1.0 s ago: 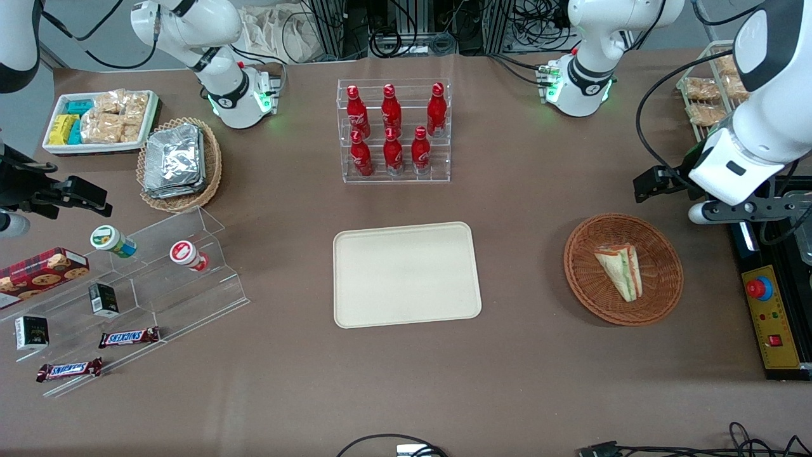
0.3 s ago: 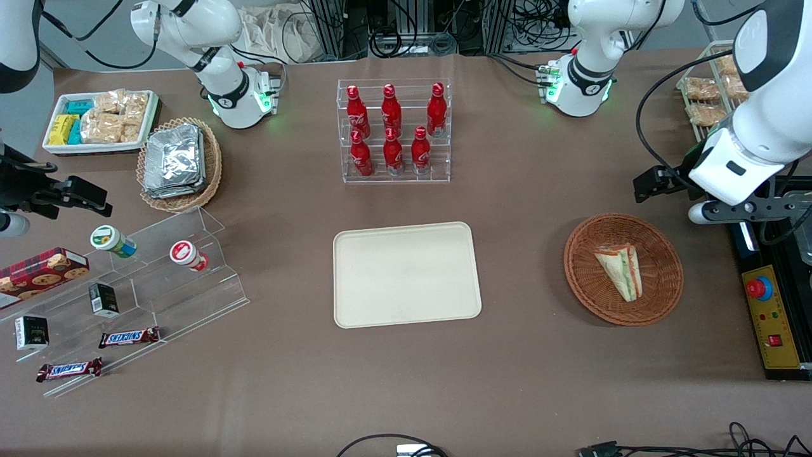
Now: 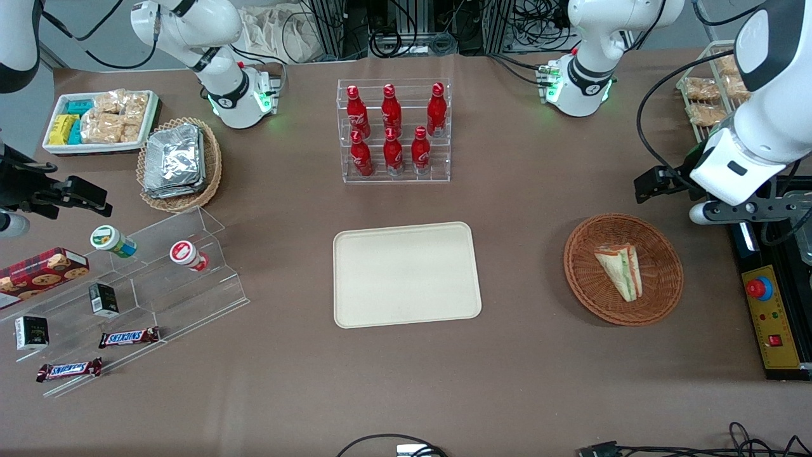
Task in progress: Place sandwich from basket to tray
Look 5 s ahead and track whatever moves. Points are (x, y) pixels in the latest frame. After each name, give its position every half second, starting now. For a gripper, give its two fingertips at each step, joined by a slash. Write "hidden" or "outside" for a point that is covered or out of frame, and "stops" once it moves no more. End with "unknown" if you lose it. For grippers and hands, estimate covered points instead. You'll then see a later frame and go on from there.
triangular sandwich: (620, 270) (620, 270) (620, 270) (620, 270) (620, 270) (620, 270) (623, 269) (620, 271) (596, 261) (519, 240) (473, 243)
gripper: (640, 199)/(689, 196) (638, 210)/(686, 207) (636, 232)/(680, 227) (631, 257)/(668, 250) (613, 269)/(646, 260) (611, 271)/(642, 261) (613, 268)/(632, 262) (617, 269)/(624, 266) (588, 261)/(596, 259) (511, 245)/(520, 244) (466, 240)/(473, 241)

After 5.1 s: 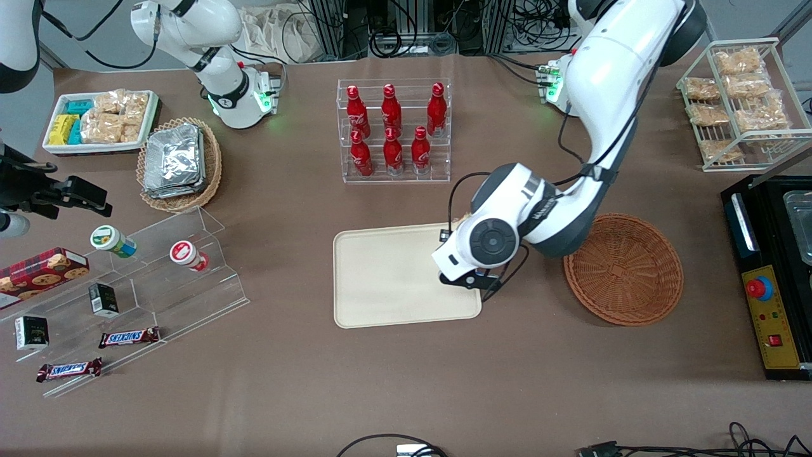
triangular sandwich: (467, 244) (456, 256) stops
gripper: (463, 240)/(469, 241) (456, 249)/(462, 250) (446, 256)/(465, 259) (440, 263)/(475, 269) (489, 280)/(530, 281) (601, 244)/(652, 239) (682, 225)/(736, 219) (670, 210)/(722, 206) (670, 195)/(719, 189) (680, 199)/(728, 191) (678, 199)/(726, 194)

